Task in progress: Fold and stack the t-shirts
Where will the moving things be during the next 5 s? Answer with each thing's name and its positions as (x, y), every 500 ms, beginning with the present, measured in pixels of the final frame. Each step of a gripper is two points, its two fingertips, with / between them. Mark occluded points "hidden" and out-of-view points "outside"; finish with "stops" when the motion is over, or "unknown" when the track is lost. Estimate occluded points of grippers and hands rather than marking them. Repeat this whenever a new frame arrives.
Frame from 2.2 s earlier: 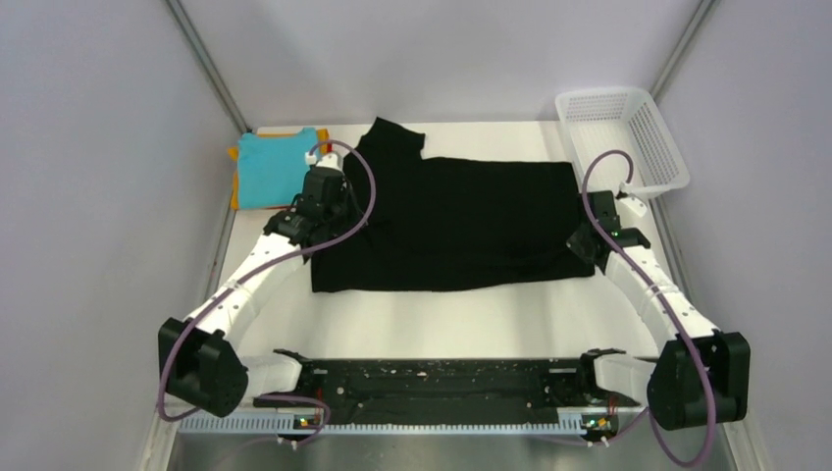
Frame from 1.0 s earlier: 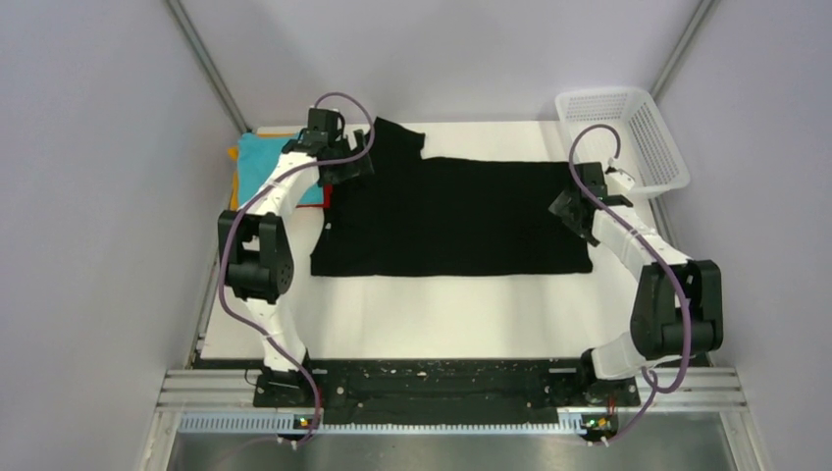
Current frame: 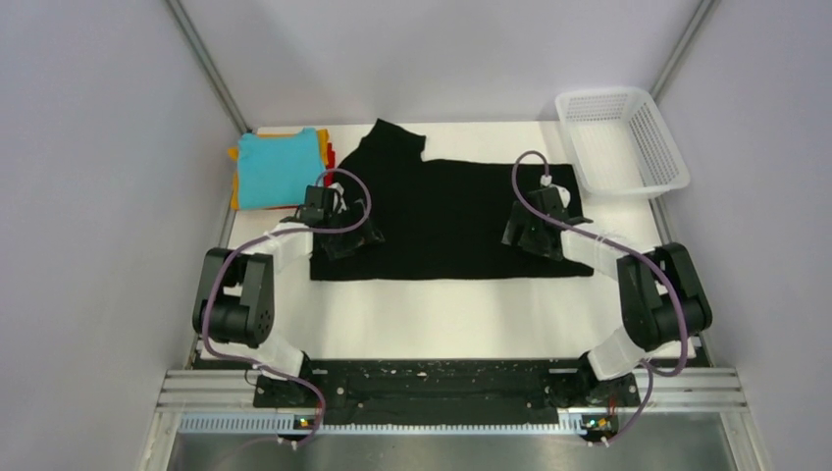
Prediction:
black t-shirt: (446, 215) (444, 257) (446, 279) stops
robot's left gripper: (355, 254)/(383, 240) (352, 312)/(381, 293) (344, 331)/(374, 310) (340, 288)/(374, 269) (349, 181)/(383, 169) (359, 173)/(385, 170) (367, 175)/(385, 172) (376, 175)/(376, 175) (372, 186)/(372, 186) stops
robot's right gripper: (507, 240)/(541, 251) (516, 281)/(551, 293) (521, 299)/(555, 317) (526, 278)/(561, 297) (543, 227)/(579, 247) (543, 234)/(580, 252) (537, 242)/(573, 258) (539, 241)/(575, 258) (544, 217)/(577, 232) (557, 221)/(583, 234) (556, 215)/(579, 228)

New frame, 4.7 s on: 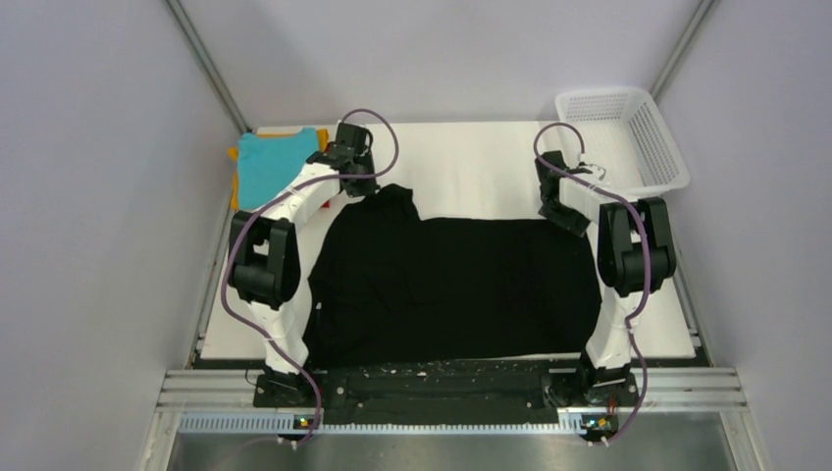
black t-shirt: (447, 282) (447, 281) (447, 281) (448, 282) (448, 283) (451, 289) (455, 298) stops
robot's left gripper: (374, 192)/(374, 192) (375, 189)/(375, 189) (375, 190)/(375, 190) (370, 191)/(370, 191) (369, 194)/(369, 194) (370, 219)/(370, 219) (362, 264)/(362, 264) (353, 288)/(353, 288) (345, 330)/(364, 322) (356, 303)/(389, 291) (378, 287)/(411, 277)
robot's right gripper: (558, 221)/(582, 233) (553, 209)/(577, 222) (551, 208)/(571, 219) (566, 219)/(575, 224) (575, 223)/(576, 223) (577, 225)/(578, 226) (580, 230)/(581, 230) (582, 237)/(582, 237) (574, 263)/(596, 273) (571, 241)/(606, 264) (567, 244)/(604, 265)

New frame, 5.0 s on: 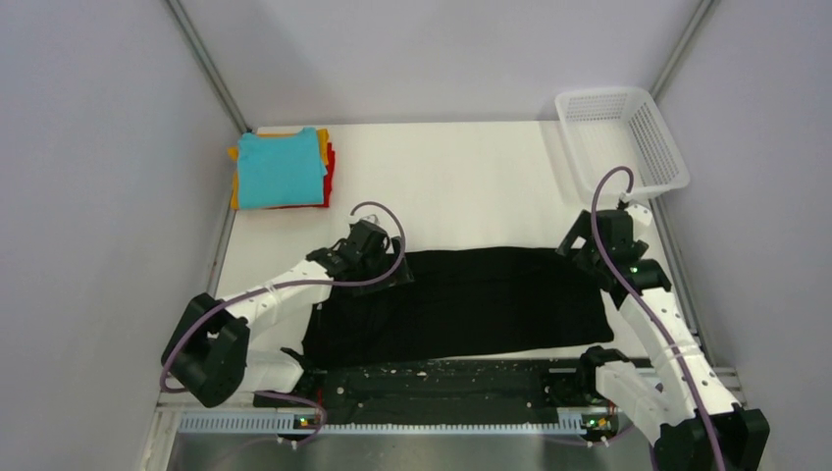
black t-shirt: (456, 304) (456, 304) (456, 304) (458, 299) (466, 266) (463, 245) (447, 243) stops
robot's left gripper: (378, 287)/(411, 278) (406, 308)/(440, 307) (411, 312)/(445, 318) (364, 289)/(395, 275) (376, 242)/(404, 226) (452, 150)/(465, 130) (466, 144)/(477, 124) (450, 137)/(465, 119) (420, 143)/(449, 132) (373, 330)/(401, 319) (382, 352)/(402, 343)
robot's right gripper: (567, 244)/(604, 265) (567, 247)/(605, 267) (546, 250)/(583, 264) (530, 254)/(564, 267) (540, 243)/(572, 259) (482, 302)/(513, 313) (444, 344)/(477, 341) (464, 317)/(494, 318) (482, 328)/(514, 333) (484, 343)/(504, 345) (490, 347)/(493, 347)

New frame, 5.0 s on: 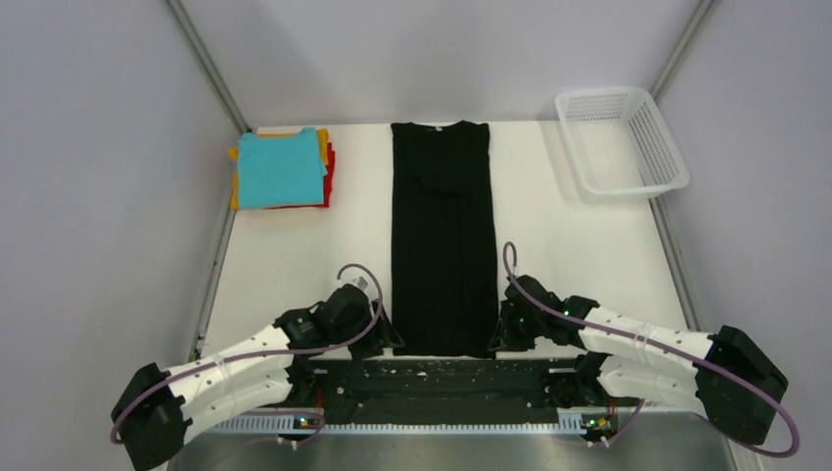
black t-shirt: (443, 239) (445, 241) (448, 250) (446, 241) (447, 219) (446, 208) stops
robot's left gripper: (383, 352)/(403, 344) (401, 352)/(403, 351) (399, 357)/(399, 357) (416, 328)/(416, 328) (414, 254)/(414, 254) (405, 220)/(405, 220) (407, 214)/(407, 214) (395, 210)/(420, 197) (375, 232)/(404, 219) (375, 272)/(401, 258) (391, 271)/(402, 265)
robot's right gripper: (490, 347)/(493, 348) (492, 349)/(494, 349) (499, 360)/(500, 360) (485, 330)/(486, 330) (485, 269)/(486, 269) (482, 233)/(483, 233) (485, 220)/(486, 220) (477, 203)/(490, 208) (479, 222)/(512, 232) (484, 263)/(515, 274) (485, 264)/(515, 276)

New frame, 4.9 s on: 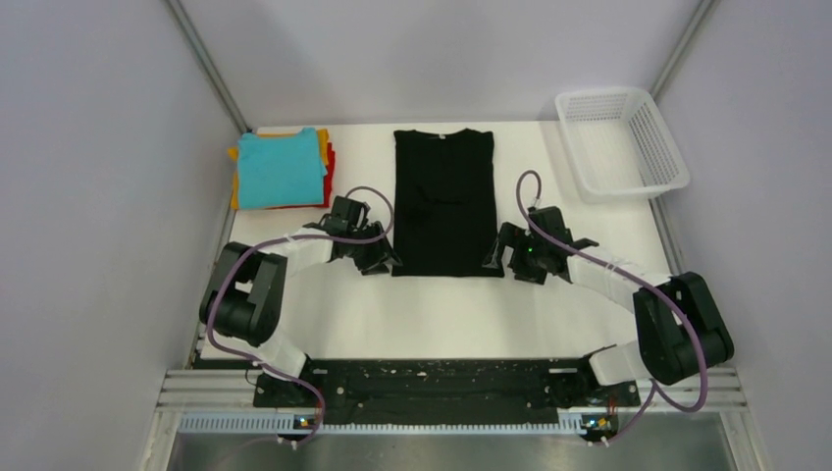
black t-shirt: (446, 204) (446, 204) (446, 204) (447, 205) (442, 233) (437, 256) (438, 236) (435, 223) (433, 219) (433, 212) (435, 212)
robot's left gripper: (389, 270)/(402, 263) (398, 270)/(399, 270) (399, 270)/(399, 270) (399, 270)/(399, 270) (388, 299)/(388, 299) (376, 319)/(376, 319) (377, 250)/(377, 250) (373, 198)/(373, 198) (379, 177)/(379, 177) (384, 173)/(384, 173) (369, 179)/(395, 163)
robot's right gripper: (485, 263)/(515, 275) (485, 262)/(514, 275) (486, 263)/(505, 272) (495, 273)/(500, 275) (499, 302)/(500, 302) (496, 325)/(497, 325) (506, 246)/(507, 247) (500, 204)/(501, 204) (498, 188)/(499, 188) (492, 183)/(493, 183) (484, 170)/(511, 185)

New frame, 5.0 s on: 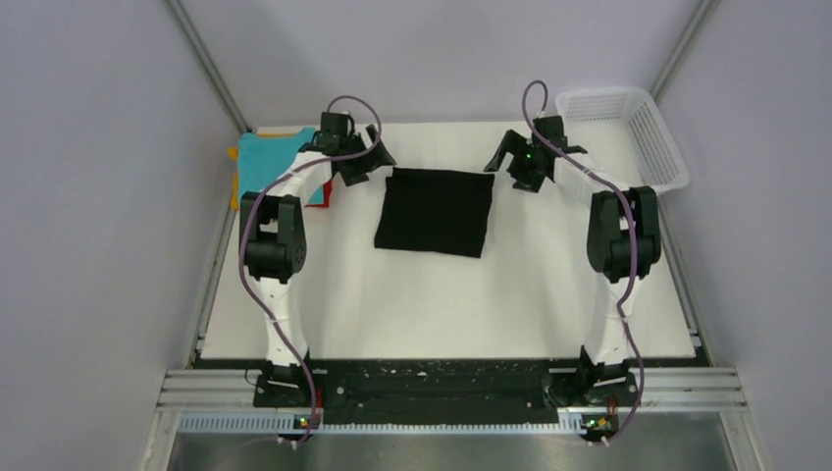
black t-shirt: (435, 212) (435, 212) (435, 212) (410, 208) (367, 185) (318, 153) (307, 148) (299, 153) (294, 159) stops
robot's left gripper: (370, 179)/(395, 163) (379, 199)/(407, 190) (392, 205)/(408, 203) (381, 201)/(381, 201) (334, 160)/(335, 160) (308, 119)/(308, 120) (293, 102)/(293, 102) (269, 117)/(269, 118) (247, 143)/(247, 143) (213, 151)/(248, 145) (228, 142)/(264, 128)
robot's right gripper: (485, 171)/(512, 186) (492, 198)/(519, 212) (505, 209)/(535, 221) (514, 217)/(547, 227) (522, 219)/(558, 226) (526, 218)/(562, 226) (527, 218)/(563, 225) (528, 218)/(565, 226) (530, 224)/(567, 232) (532, 218)/(569, 227) (545, 206)/(583, 216)

